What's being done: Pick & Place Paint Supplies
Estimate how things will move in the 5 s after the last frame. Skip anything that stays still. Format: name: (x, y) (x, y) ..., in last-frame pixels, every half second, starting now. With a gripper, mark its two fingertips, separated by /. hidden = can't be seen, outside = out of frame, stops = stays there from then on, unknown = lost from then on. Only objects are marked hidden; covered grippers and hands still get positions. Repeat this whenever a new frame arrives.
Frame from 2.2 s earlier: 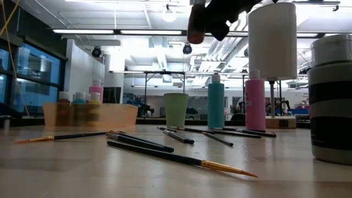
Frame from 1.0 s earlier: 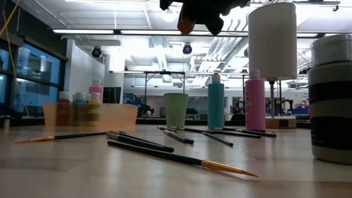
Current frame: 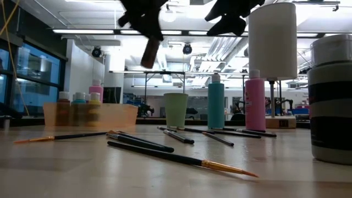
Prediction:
small red-brown paint bottle: (151, 50) (124, 70) (113, 93) (111, 103) (110, 108) (109, 110) stops
robot's left gripper: (156, 42)/(161, 41) (124, 62)/(130, 62) (110, 81)/(116, 81) (111, 92)/(118, 93) (110, 96)/(117, 96) (108, 99)/(115, 100) (104, 105)/(119, 106) (108, 92)/(123, 92) (129, 57)/(141, 55) (139, 40)/(150, 35) (142, 39)/(152, 33)
robot's right gripper: (204, 20)/(206, 34) (202, 20)/(206, 34) (201, 20)/(205, 33) (201, 20)/(205, 33) (201, 20)/(205, 33) (201, 20)/(205, 33) (201, 20)/(205, 33) (201, 20)/(205, 33) (226, 19)/(227, 33) (337, 11)/(304, 38) outside

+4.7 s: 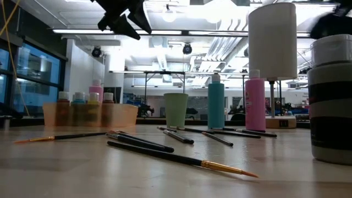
small dark brown paint bottle: hidden hidden hidden hidden hidden (285, 12) (234, 7) (216, 11) (213, 13) stops
robot's left gripper: (140, 39)/(151, 33) (143, 40)/(152, 33) (143, 40)/(152, 33) (143, 40)/(153, 33) (143, 40)/(153, 33) (165, 15)/outside (184, 2)/outside (207, 4)/outside (212, 7)/outside (215, 3)/outside (216, 0)/outside
robot's right gripper: outside/(335, 56) outside outside (338, 138)/(325, 135) (344, 141)/(336, 140) (305, 35)/(296, 50) (216, 6)/(214, 17) (201, 14)/(201, 25) (202, 15)/(201, 26) (202, 16)/(201, 27) (202, 15)/(201, 29)

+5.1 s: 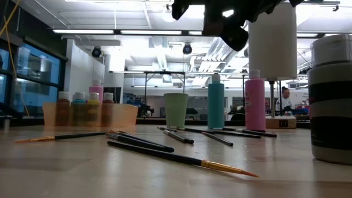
small dark brown paint bottle: (213, 15) (180, 35) (141, 61) (126, 80) (124, 97) (122, 108) (119, 111) stops
robot's left gripper: (216, 1)/outside (186, 26)/(190, 22) (138, 50)/(144, 50) (123, 72)/(129, 72) (124, 84)/(130, 84) (124, 94)/(130, 95) (121, 97)/(128, 97) (121, 95)/(132, 96) (138, 72)/(148, 72) (153, 49)/(163, 46) (157, 44)/(167, 40)
robot's right gripper: (203, 14)/(202, 32) (241, 16)/(238, 42) (246, 4)/(242, 28) (241, 8)/(240, 29) (238, 10)/(239, 31) (238, 10)/(239, 31) (238, 10)/(239, 31) (239, 10)/(239, 30) (285, 23)/(278, 43) outside/(334, 78) outside/(347, 102)

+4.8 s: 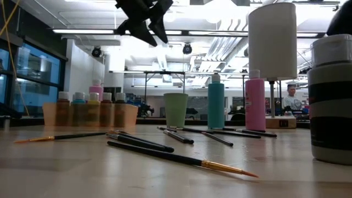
gray paint bottle with black stripes: (337, 100) (337, 100) (325, 101) (313, 102) (303, 88) (264, 38) (218, 15) (212, 13) (199, 18) (176, 35) (147, 54)
robot's left gripper: (156, 46)/(166, 42) (160, 44)/(169, 39) (162, 43)/(172, 38) (165, 43)/(174, 36) (169, 41)/(177, 32) (192, 7)/outside outside (206, 7)/outside (208, 1)/outside (191, 21)/(195, 14) (136, 43)/(141, 43)
robot's right gripper: outside/(337, 96) outside/(325, 110) outside/(305, 124) (328, 152)/(283, 152) (319, 123)/(299, 134) (258, 44)/(253, 60) (203, 17)/(202, 30) (196, 11)/(195, 23) (197, 12)/(195, 24) (218, 24)/(215, 49) (228, 19)/(226, 43)

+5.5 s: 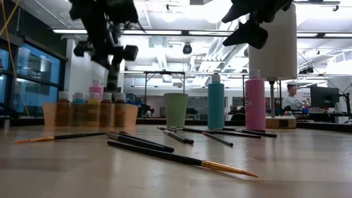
gray paint bottle with black stripes: (113, 76) (109, 88) (104, 100) (102, 106) stops
large pink paint bottle: (255, 102) (255, 102) (255, 102) (255, 102) (255, 102) (255, 102) (255, 102) (255, 102) (253, 102) (251, 102) (244, 100)
robot's left gripper: (112, 70)/(118, 70) (102, 88)/(109, 88) (103, 92)/(110, 92) (103, 94)/(111, 94) (101, 95)/(111, 95) (108, 81)/(120, 81) (116, 62)/(126, 61) (125, 62)/(135, 59) (128, 62)/(137, 60) (129, 63)/(138, 60) (131, 63)/(140, 60)
robot's right gripper: (222, 22)/(223, 44) (218, 26)/(222, 46) (217, 28)/(221, 46) (218, 28)/(221, 46) (218, 28)/(221, 46) (219, 25)/(222, 44) (261, 34)/(268, 51) (272, 79)/(283, 87) (260, 107)/(274, 111) (244, 114)/(257, 117) (237, 113)/(244, 116)

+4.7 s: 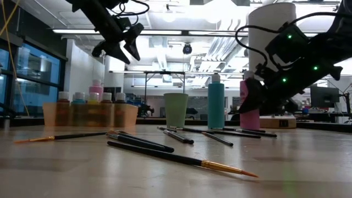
large pink paint bottle: (250, 102) (240, 98) (219, 58) (207, 30) (207, 29) (208, 30) (208, 30) (205, 35) (178, 46) (144, 61) (126, 83)
robot's left gripper: (130, 63)/(139, 60) (143, 58)/(150, 52) (166, 26)/(168, 15) (194, 12)/outside (210, 6)/outside (214, 5)/outside (215, 7)/outside (214, 8)/(215, 1) (188, 31)/(191, 28) (149, 46)/(152, 45) (125, 66)/(130, 66)
robot's right gripper: (238, 113)/(249, 116) (230, 107)/(235, 112) (211, 66)/(213, 74) (197, 35)/(199, 44) (198, 36)/(200, 45) (199, 37)/(201, 46) (199, 36)/(200, 45) (199, 33)/(200, 45) (219, 38)/(222, 52) (220, 40)/(225, 53) (220, 41)/(225, 53)

